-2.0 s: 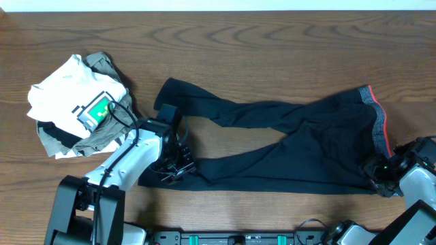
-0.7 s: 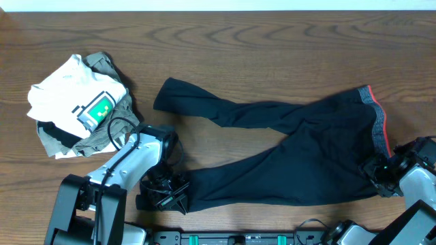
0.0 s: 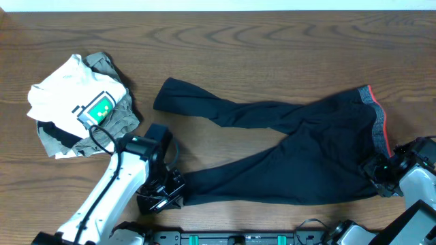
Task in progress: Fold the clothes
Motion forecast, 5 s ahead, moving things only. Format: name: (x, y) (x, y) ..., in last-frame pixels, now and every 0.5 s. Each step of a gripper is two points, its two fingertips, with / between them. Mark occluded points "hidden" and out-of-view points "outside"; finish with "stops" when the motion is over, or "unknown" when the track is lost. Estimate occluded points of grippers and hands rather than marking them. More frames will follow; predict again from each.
dark navy leggings with red-trimmed waistband: (293, 151) (292, 152) (292, 152) (291, 147) (290, 143) (288, 142) stops
robot's left gripper: (182, 208)/(182, 207) (181, 190)/(183, 189) (178, 192)/(180, 191) (181, 190)/(183, 189) (178, 146)/(180, 145) (171, 157)/(174, 155) (156, 106)/(173, 98) (161, 85)/(178, 76) (169, 84)/(177, 80) (171, 89)/(172, 89) (155, 79)/(156, 79)
robot's right gripper: (362, 166)/(373, 180) (362, 166)/(373, 180) (361, 166)/(373, 180) (362, 165)/(374, 180) (366, 156)/(377, 170) (363, 154)/(375, 169) (361, 152)/(373, 167) stops

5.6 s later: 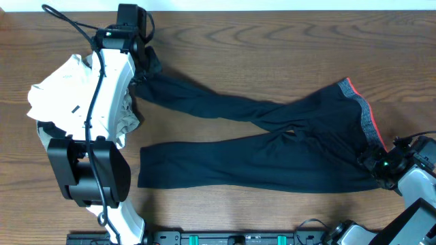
dark navy leggings with red-trimmed waistband: (282, 142) (283, 142) (283, 142) (284, 141) (285, 140) (286, 139) (288, 136) (290, 133) stops
robot's left gripper: (142, 76)/(143, 76) (145, 83)/(145, 82) (146, 83)/(146, 83) (149, 83)/(150, 82) (151, 83)/(152, 82) (152, 74)/(153, 74) (154, 76)/(155, 76) (170, 53)/(171, 53) (146, 56)/(156, 42) (197, 68)/(207, 60) (213, 70)/(213, 69)
robot's right gripper: (359, 153)/(371, 168) (358, 131)/(374, 148) (364, 88)/(390, 99) (332, 80)/(356, 88) (342, 85)/(348, 87) (367, 77)/(369, 78) (377, 75)/(379, 76) (378, 80)/(381, 82) (375, 87)/(378, 89) (374, 89)/(378, 91) (373, 90)/(377, 92)

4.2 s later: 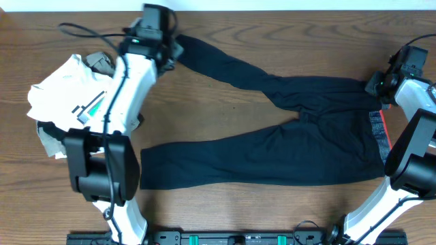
robot's left gripper: (161, 60)/(172, 50) (205, 72)/(214, 63) (214, 77)/(215, 77) (192, 47)/(193, 46) (174, 82)/(183, 75) (175, 88)/(189, 80) (180, 85)/(181, 84) (135, 59)/(142, 53) (156, 74)/(163, 69) (176, 78)/(187, 74) (175, 83)/(186, 79)
robot's right gripper: (375, 88)/(378, 90) (373, 90)/(377, 92) (373, 92)/(377, 94) (372, 93)/(376, 95) (372, 94)/(376, 96) (371, 95)/(376, 97) (369, 99)/(374, 101) stops

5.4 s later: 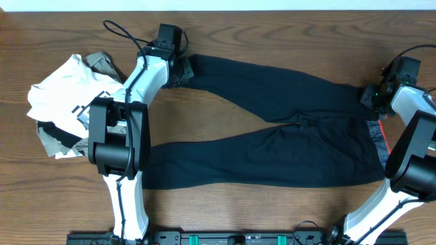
robot's left gripper: (180, 77)/(182, 77) (150, 47)/(165, 40) (154, 80)/(165, 75) (167, 89)/(172, 86) (185, 76)/(191, 75) (170, 50)/(176, 49) (149, 61)/(155, 60) (148, 71)/(163, 66) (154, 74)/(166, 70) (159, 82)/(159, 82) (141, 100)/(142, 100)

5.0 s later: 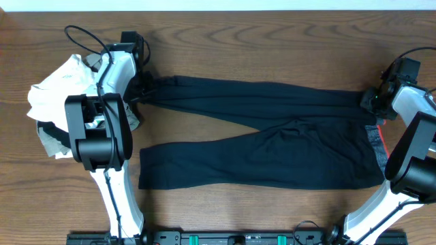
dark navy leggings with red-trimmed waistband: (282, 136) (282, 136) (282, 136) (283, 133) (287, 126) stops
robot's left gripper: (141, 100)/(142, 100) (139, 97)/(146, 95) (137, 84)/(151, 79) (149, 87)/(162, 83) (149, 88)/(162, 83) (148, 88)/(163, 84) (145, 123)/(164, 117) (157, 163)/(175, 158) (149, 172)/(169, 166) (150, 185)/(175, 170) (157, 194)/(177, 175)
robot's right gripper: (366, 105)/(375, 109) (373, 91)/(391, 99) (378, 88)/(395, 95) (356, 96)/(367, 101) (352, 73)/(372, 80) (359, 72)/(386, 83) (383, 133)/(410, 159) (369, 158)/(390, 185) (366, 154)/(387, 181) (377, 145)/(398, 173) (376, 148)/(396, 176)

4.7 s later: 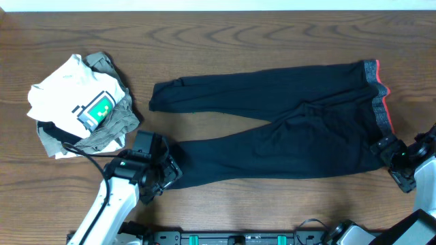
dark navy leggings with red-trimmed waistband: (287, 123) (287, 123) (287, 123) (287, 123) (287, 123) (287, 123) (285, 123) (284, 123) (286, 126) (289, 132) (286, 132)
robot's left gripper: (155, 190)/(178, 174) (156, 197)/(174, 176) (161, 187)/(163, 184) (158, 195)/(168, 182) (163, 182)/(163, 182) (154, 182)/(155, 181) (153, 179)/(153, 179) (151, 179)/(152, 179) (150, 172)/(151, 171) (141, 159)/(142, 159) (133, 130)/(134, 130)
robot's right gripper: (376, 148)/(397, 175) (375, 148)/(396, 176) (375, 148)/(396, 176) (375, 148)/(396, 176) (375, 149)/(396, 177) (377, 147)/(398, 174) (372, 149)/(393, 175) (382, 152)/(391, 164) (383, 164)/(383, 164) (426, 167)/(426, 167) (427, 171)/(427, 172)

